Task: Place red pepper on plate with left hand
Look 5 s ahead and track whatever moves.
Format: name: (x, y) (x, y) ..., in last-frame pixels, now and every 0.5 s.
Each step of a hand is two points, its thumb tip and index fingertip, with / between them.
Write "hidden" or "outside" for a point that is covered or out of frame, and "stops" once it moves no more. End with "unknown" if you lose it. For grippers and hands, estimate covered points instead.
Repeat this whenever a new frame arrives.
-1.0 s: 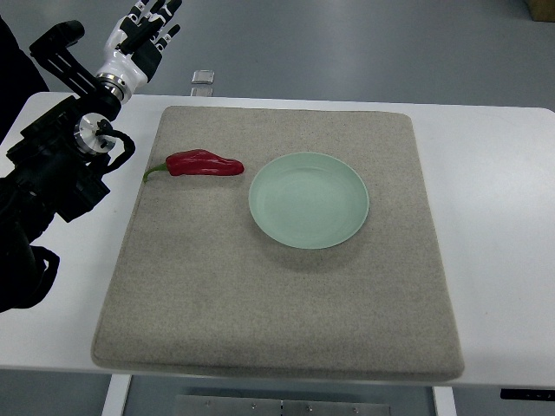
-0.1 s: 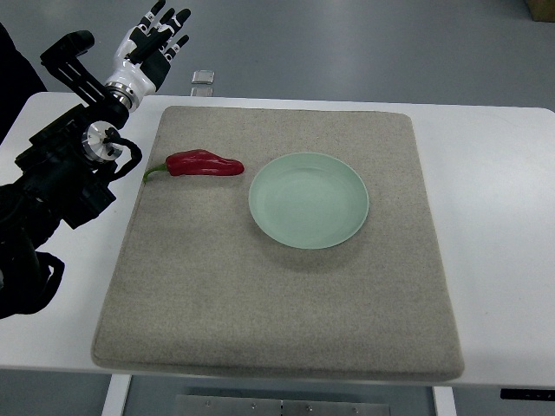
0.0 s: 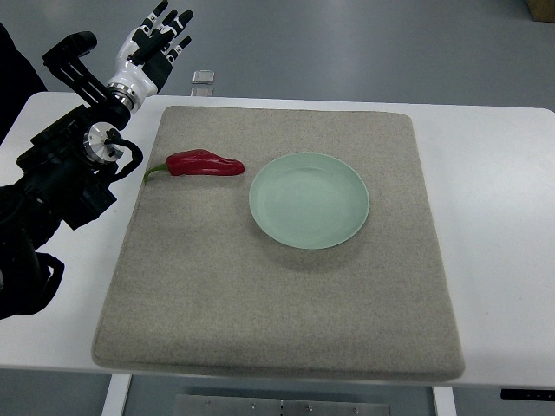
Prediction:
red pepper: (200, 164) (200, 164) (200, 164) (200, 164) (200, 164) (200, 164) (200, 164) (200, 164) (200, 164) (197, 161) (216, 142)
black and white robot hand: (191, 13)/(166, 2) (203, 27)/(177, 10) (229, 64)/(210, 37) (240, 112)/(234, 70) (229, 148)/(246, 98) (205, 171)/(239, 124) (199, 177)/(237, 133) (200, 178)/(234, 140) (202, 175)/(225, 153) (204, 168)/(219, 155) (225, 148)/(238, 136)

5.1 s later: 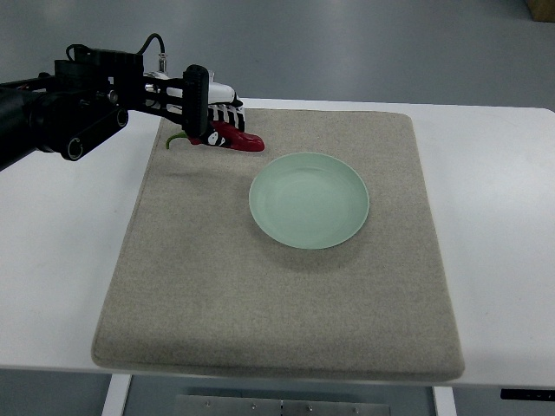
red pepper: (221, 137) (283, 137) (322, 165) (326, 173) (324, 188) stops
black and white robot hand: (230, 144)/(243, 131) (291, 144)/(304, 131) (327, 173)/(344, 160) (330, 182)/(349, 170) (326, 186)/(357, 162) (303, 164)/(332, 135) (256, 122)/(280, 64) (243, 78)/(241, 36) (229, 33)/(202, 8) (204, 35)/(166, 13) (200, 20)/(173, 5)

